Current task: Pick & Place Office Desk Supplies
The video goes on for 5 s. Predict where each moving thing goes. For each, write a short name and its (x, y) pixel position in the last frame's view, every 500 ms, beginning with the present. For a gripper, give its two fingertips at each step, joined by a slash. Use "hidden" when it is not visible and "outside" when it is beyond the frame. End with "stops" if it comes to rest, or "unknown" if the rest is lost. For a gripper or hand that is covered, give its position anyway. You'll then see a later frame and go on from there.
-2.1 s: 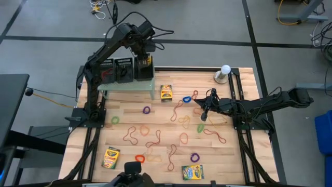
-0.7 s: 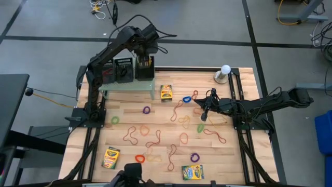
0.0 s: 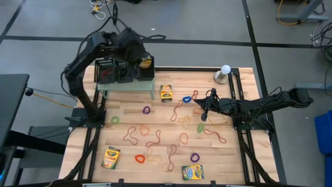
robot's left gripper: (143, 63)/(143, 63) (154, 96)/(154, 96) (166, 124)/(166, 124) (164, 134)/(164, 135) (149, 134)/(150, 139) (148, 132)/(150, 135) (147, 132)/(147, 134) (147, 123)/(147, 123) (129, 87)/(129, 87) (108, 68)/(108, 68) (108, 70)/(109, 70)
robot's right gripper: (194, 100)/(194, 100) (194, 100)/(194, 99) (194, 99)/(194, 99) (194, 99)/(194, 99) (194, 99)/(194, 99) (194, 99)/(194, 99) (194, 99)/(194, 99) (194, 99)/(194, 98) (193, 96)/(194, 96) (194, 94)/(194, 93) (194, 92)/(194, 92)

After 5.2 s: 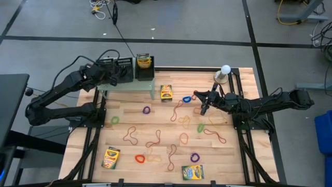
robot's left gripper: (107, 70)/(110, 71) (110, 70)/(114, 72) (142, 102)/(142, 102) (150, 113)/(151, 114) (149, 110)/(151, 113) (149, 116)/(150, 116) (149, 114)/(149, 114) (134, 84)/(135, 84) (127, 67)/(127, 67) (125, 69)/(127, 72) (137, 78)/(138, 80)
robot's right gripper: (194, 92)/(194, 92) (194, 92)/(194, 92) (194, 93)/(194, 93) (194, 94)/(194, 93) (192, 97)/(193, 97) (192, 97)/(192, 97) (192, 98)/(192, 98) (192, 102)/(192, 101) (192, 101)/(192, 101) (192, 101)/(192, 101) (193, 99)/(193, 98)

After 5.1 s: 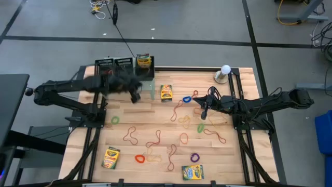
yellow rubber band: (185, 122) (185, 122) (185, 122) (185, 122) (185, 122) (185, 122) (185, 121) hidden hidden (173, 116) (168, 115)
robot's left gripper: (143, 85)/(144, 86) (151, 105)/(151, 105) (149, 104)/(149, 105) (149, 104)/(149, 105) (149, 104)/(149, 105) (149, 104)/(149, 105) (149, 104)/(149, 105) (149, 104)/(149, 105) (148, 103)/(149, 104) (152, 106)/(152, 106) (161, 112)/(161, 113)
robot's right gripper: (193, 98)/(193, 98) (194, 101)/(194, 100) (193, 112)/(194, 109) (186, 118)/(188, 112) (188, 121)/(189, 115) (188, 122)/(190, 116) (187, 121)/(188, 116) (186, 118)/(187, 117) (185, 115)/(185, 115) (170, 111)/(170, 111) (166, 109)/(166, 109)

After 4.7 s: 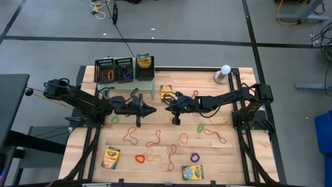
yellow rubber band: (169, 115) (168, 115) (165, 116) (158, 114) (143, 98) (118, 71) (105, 70) (102, 69) (104, 70) (106, 71) (106, 74)
robot's left gripper: (157, 110)/(157, 111) (159, 111)/(159, 112) (161, 111)/(161, 116) (158, 109)/(158, 110) (143, 94)/(143, 94) (116, 64)/(116, 64) (98, 59)/(98, 59) (99, 59)/(99, 59) (102, 64)/(102, 64) (98, 65)/(102, 68) (103, 64)/(107, 67)

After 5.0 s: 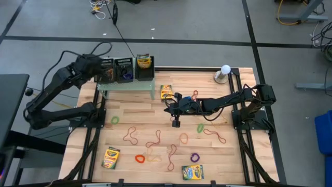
yellow crayon box: (167, 93) (167, 93) (167, 93) (167, 93) (167, 93) (167, 93) (167, 93) (167, 93) (166, 93) (166, 98) (168, 106)
robot's left gripper: (100, 63)/(105, 66) (134, 91)/(135, 91) (144, 104)/(144, 104) (147, 105)/(147, 106) stops
robot's right gripper: (164, 111)/(164, 110) (167, 110)/(167, 109) (174, 116)/(174, 116) (179, 125)/(179, 125) (181, 128)/(183, 124) (182, 121)/(187, 115) (181, 109)/(183, 108) (174, 99)/(178, 98) (169, 95)/(173, 94) (169, 98)/(170, 98) (172, 102)/(172, 102)

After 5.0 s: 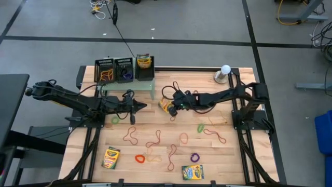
yellow crayon box: (168, 106) (176, 110) (184, 113) (186, 113) (185, 111) (183, 111) (182, 111) (181, 109) (173, 109) (167, 111) (163, 113)
robot's right gripper: (172, 102)/(172, 102) (175, 108)/(175, 108) (190, 117)/(190, 117) (189, 117)/(195, 118) (189, 114)/(193, 115) (188, 113)/(192, 114) (189, 113)/(189, 113) (190, 107)/(190, 107) (179, 101)/(179, 101) (167, 112)/(167, 112) (160, 116)/(160, 116)

